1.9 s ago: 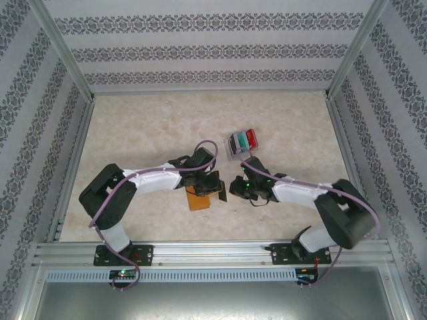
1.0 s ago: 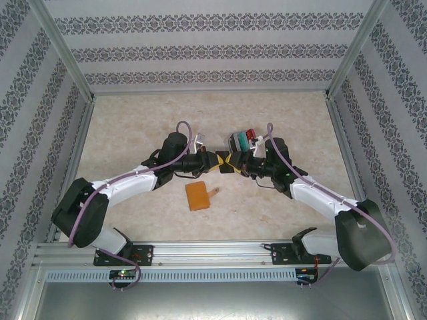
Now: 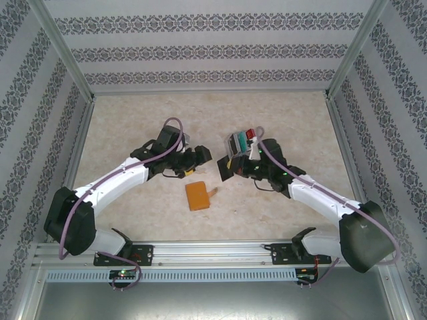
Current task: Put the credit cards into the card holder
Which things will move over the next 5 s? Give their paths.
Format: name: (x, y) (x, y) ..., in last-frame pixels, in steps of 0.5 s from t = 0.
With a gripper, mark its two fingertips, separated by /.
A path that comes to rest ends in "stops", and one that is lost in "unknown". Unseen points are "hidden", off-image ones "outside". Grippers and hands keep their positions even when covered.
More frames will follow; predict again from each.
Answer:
orange card holder: (198, 196) (198, 196) (197, 195) (197, 195) (197, 197) (195, 197) (200, 195) (220, 186) (225, 186) stops
black credit card: (225, 169) (219, 188) (221, 189) (222, 189) (222, 188) (222, 188) (226, 184) (236, 181) (241, 181) stops
robot's left gripper: (196, 169)/(211, 160) (175, 187)/(197, 178) (186, 187)/(209, 181) (186, 188)/(205, 185) (188, 186)/(202, 184) (175, 196)/(181, 194) (182, 195)/(182, 194) (205, 181)/(206, 181) (210, 181)/(210, 181) stops
robot's right gripper: (229, 165)/(229, 165) (221, 185)/(221, 185) (225, 186)/(225, 186) (227, 186)/(227, 186) (227, 186)/(227, 186) (227, 186)/(227, 186) (229, 182)/(229, 182) (238, 175)/(238, 175) (245, 178)/(245, 178) stops

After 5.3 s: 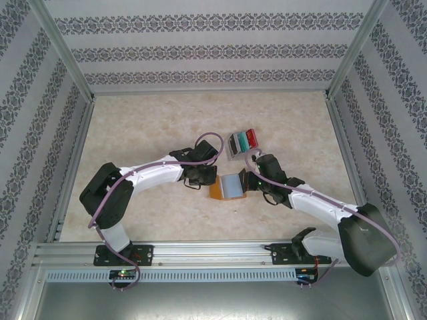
black credit card: (244, 181) (242, 181) (241, 180) (242, 180) (243, 179) (241, 181) (243, 181) (241, 180) (239, 178) (234, 178) (229, 179)
robot's right gripper: (246, 178)/(246, 178) (244, 178)/(244, 178) (244, 179)/(244, 179) (244, 178)/(244, 178) (245, 176)/(245, 176) (243, 178)/(243, 178) (246, 178)/(246, 178) (243, 179)/(243, 179) (241, 177)/(241, 177) (239, 175)/(239, 175) (233, 174)/(233, 174)

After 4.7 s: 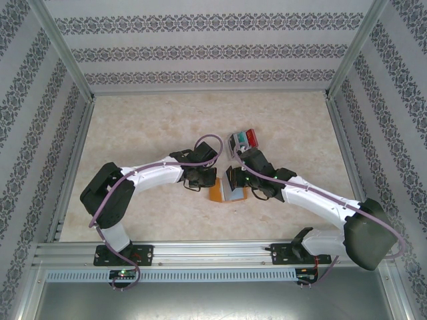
black credit card: (231, 179) (228, 180) (239, 175) (232, 179) (225, 184) (227, 184) (224, 187) stops
robot's left gripper: (211, 184)/(211, 184) (211, 184)/(212, 184) (211, 184)/(212, 184) (212, 183)/(212, 183) (202, 183)/(210, 183) (199, 185)/(208, 184) (195, 184)/(205, 182) (203, 185)/(210, 184) stops
robot's right gripper: (234, 175)/(234, 175) (231, 176)/(231, 176) (242, 171)/(242, 171) (234, 174)/(234, 174) (226, 184)/(226, 184) stops

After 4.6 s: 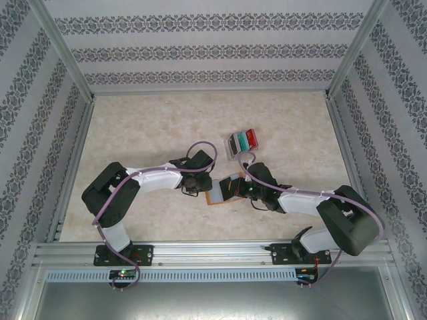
black credit card: (227, 189) (225, 187) (224, 185) (224, 187) (223, 188) (217, 189) (214, 190) (214, 191) (211, 191) (212, 191) (215, 192)
robot's right gripper: (230, 187)/(230, 187) (228, 184)/(228, 184) (228, 184)/(228, 184) (227, 185)/(227, 185) (227, 187)/(227, 187) (222, 187)/(222, 187) (217, 188)/(222, 190) (223, 192)/(224, 192) (218, 193)/(219, 193) (230, 190)/(231, 191) (230, 184)/(233, 184)

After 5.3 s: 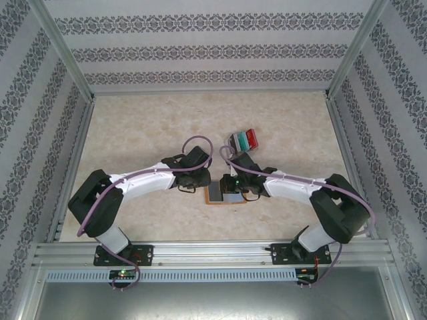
robot's left gripper: (200, 181)/(207, 180) (203, 187)/(208, 186) (201, 186)/(207, 185) (199, 170)/(210, 168) (196, 160)/(207, 155) (197, 161)/(208, 155) stops
robot's right gripper: (222, 187)/(222, 187) (222, 190)/(222, 190) (222, 185)/(224, 185) (249, 146)/(258, 147) (231, 143)/(240, 141) (234, 143)/(242, 140) (232, 146)/(241, 142) (235, 144)/(243, 140) (237, 143)/(243, 140) (238, 141)/(243, 139) (239, 139)/(240, 138)

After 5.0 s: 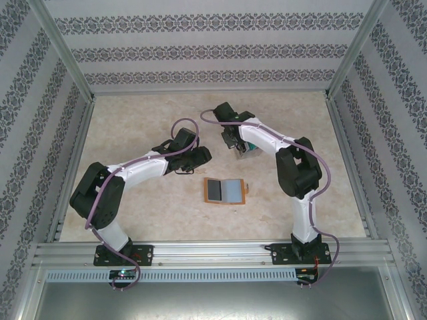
black credit card: (240, 143) (234, 137) (236, 142) (229, 145) (225, 148) (221, 153) (217, 170) (220, 191) stops
robot's left gripper: (197, 163)/(208, 158) (199, 162)/(209, 156) (212, 151)/(219, 144) (222, 146)/(225, 142) (222, 142)/(222, 142) (214, 151)/(214, 150) (213, 163)/(213, 163) (219, 187)/(219, 187) (213, 187)/(213, 187) (216, 187)/(216, 187) (218, 186)/(218, 186)
robot's right gripper: (239, 139)/(240, 139) (240, 137)/(240, 137) (242, 141)/(242, 141) (235, 144)/(235, 144) (234, 144)/(234, 144) (237, 151)/(241, 157) (232, 176)/(234, 177) (237, 187)/(238, 188) stops

